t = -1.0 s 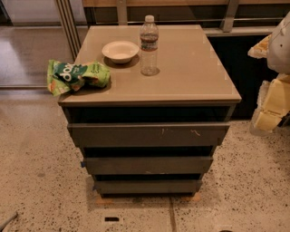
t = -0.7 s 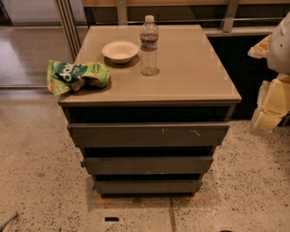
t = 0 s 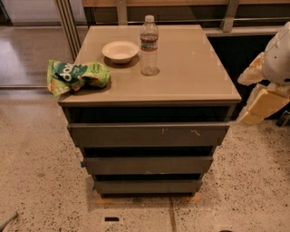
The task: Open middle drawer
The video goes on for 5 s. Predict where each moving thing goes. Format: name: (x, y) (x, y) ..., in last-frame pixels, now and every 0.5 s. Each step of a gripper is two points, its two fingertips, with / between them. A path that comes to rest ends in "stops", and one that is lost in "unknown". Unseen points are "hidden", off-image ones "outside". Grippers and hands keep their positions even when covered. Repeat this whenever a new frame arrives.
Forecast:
robot gripper: (238, 81)/(237, 122) (223, 111)/(222, 124) (217, 123)/(216, 129) (213, 133)/(212, 139) (203, 162)/(203, 167) (198, 171)/(199, 176) (194, 180)/(195, 185) (191, 184)/(191, 193) (188, 180)/(187, 200) (185, 162)/(186, 205) (181, 151)/(181, 201)

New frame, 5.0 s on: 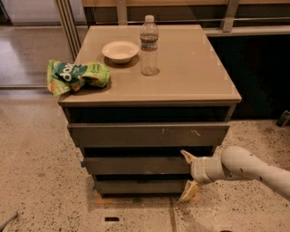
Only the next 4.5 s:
grey middle drawer: (148, 162) (148, 162) (148, 162) (148, 162) (148, 162) (148, 163) (148, 166) (148, 169) (148, 173) (148, 177)
robot gripper: (181, 151)/(181, 201) (175, 149)/(176, 195) (171, 149)/(172, 193) (169, 150)/(170, 193) (169, 150)/(170, 193) (170, 153)/(172, 196) (170, 158)/(174, 200) (172, 166)/(179, 208) (173, 174)/(184, 216) (175, 181)/(188, 222)

